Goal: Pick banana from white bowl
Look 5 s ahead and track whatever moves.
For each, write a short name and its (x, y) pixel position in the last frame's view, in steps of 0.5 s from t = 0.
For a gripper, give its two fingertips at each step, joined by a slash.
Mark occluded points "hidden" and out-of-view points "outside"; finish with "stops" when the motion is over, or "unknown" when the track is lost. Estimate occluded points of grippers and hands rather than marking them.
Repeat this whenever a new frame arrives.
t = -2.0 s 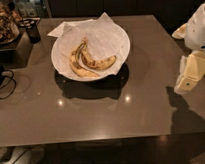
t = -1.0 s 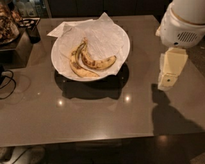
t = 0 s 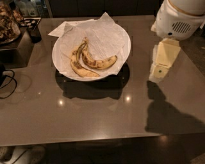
robot gripper: (155, 81)/(154, 73) (134, 70)/(133, 63) (125, 65)/(124, 58) (116, 61)/(116, 54) (107, 59)/(107, 52) (104, 56)/(104, 49) (99, 57)/(100, 49) (97, 59)/(97, 50) (95, 59)/(96, 49) (95, 60)/(95, 50) (94, 63)/(95, 52)

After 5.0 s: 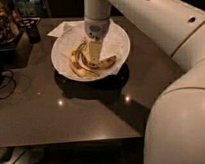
robot gripper: (94, 63)/(95, 52) (94, 65)/(94, 54) (93, 67)/(94, 56) (94, 68)/(94, 57) (94, 69)/(94, 58) (95, 68)/(95, 58) (96, 68)/(96, 59) (96, 69)/(96, 61) (96, 70)/(96, 62) stops

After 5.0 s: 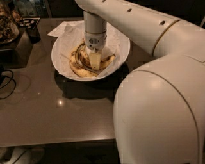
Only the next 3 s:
curved spotted banana: (94, 60) (95, 58) (95, 57) (95, 53) (95, 47) (88, 44) (85, 43)
robot gripper: (95, 70)/(95, 63) (96, 68)/(96, 61) (97, 67)/(97, 60) (97, 64)/(97, 57) (98, 59)/(99, 51) (91, 58)/(92, 50) (88, 57)/(89, 49)

